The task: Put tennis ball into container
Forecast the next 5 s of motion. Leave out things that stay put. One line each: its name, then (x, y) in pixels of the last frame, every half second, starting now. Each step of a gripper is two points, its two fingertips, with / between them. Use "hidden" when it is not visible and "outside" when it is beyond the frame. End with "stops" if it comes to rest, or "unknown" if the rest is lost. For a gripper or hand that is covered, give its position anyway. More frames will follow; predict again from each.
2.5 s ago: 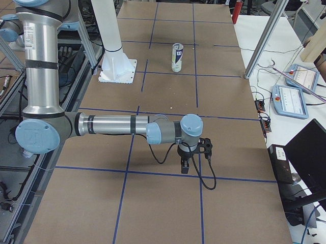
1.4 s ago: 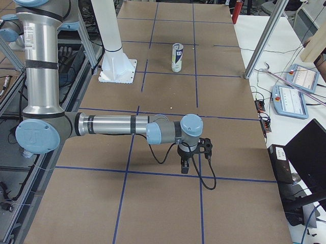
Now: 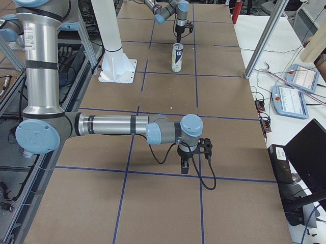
yellow tennis ball: hidden hidden hidden hidden hidden hidden hidden (182, 26) (181, 33) (178, 39) (178, 43)
left gripper: (178, 44)/(178, 41) (179, 49)/(179, 45) (180, 52)/(179, 48) (180, 51)/(179, 48) (179, 49)/(178, 47) (178, 47)/(177, 45) (182, 36)/(180, 33) (185, 29)/(182, 25) (184, 35)/(182, 32) (182, 42)/(179, 38) (181, 42)/(179, 38)

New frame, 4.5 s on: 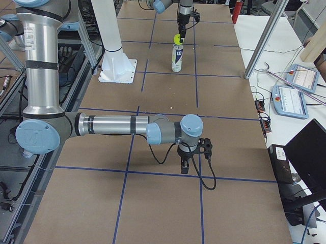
yellow tennis ball: (178, 39) (178, 43) (178, 46) stops
left gripper: (182, 42)/(179, 38) (181, 42)/(179, 38) (181, 43)/(179, 37) (182, 40)/(180, 34) (187, 28)/(185, 23) (194, 9)/(193, 4) outside outside outside outside outside

